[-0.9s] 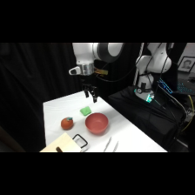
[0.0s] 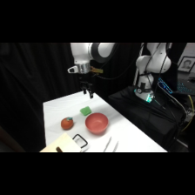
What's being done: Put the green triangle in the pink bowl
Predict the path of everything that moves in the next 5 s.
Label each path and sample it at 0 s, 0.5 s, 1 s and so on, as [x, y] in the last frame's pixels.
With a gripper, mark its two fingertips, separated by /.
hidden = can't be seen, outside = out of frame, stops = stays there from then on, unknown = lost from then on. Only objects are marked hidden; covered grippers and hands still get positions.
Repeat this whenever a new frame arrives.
green triangular block: [86, 111] [86, 111] [86, 111] [86, 111] [86, 111] [86, 111] [86, 111] [86, 110] [86, 110] [86, 107] [87, 101]
black robot gripper: [85, 94]/[92, 98] [81, 94]/[87, 98] [79, 98]/[83, 102] [80, 101]/[84, 106] [81, 104]/[85, 109] [82, 106]/[86, 111] [84, 107]/[87, 111] [84, 107]/[86, 111] [84, 107]/[86, 110] [84, 104]/[86, 107] [86, 99]/[87, 101]

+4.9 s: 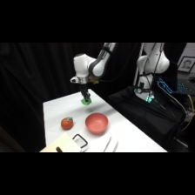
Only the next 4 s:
green triangular block: [86, 101] [89, 101] [93, 105] [96, 110] [96, 115] [96, 119] [96, 124] [97, 126] [98, 126]
black robot gripper: [85, 99]/[87, 101] [88, 98]/[90, 101] [92, 103]/[93, 106] [94, 108]/[96, 110] [95, 112]/[97, 115] [95, 117]/[97, 120] [95, 119]/[98, 123] [93, 117]/[100, 124] [93, 113]/[101, 120]

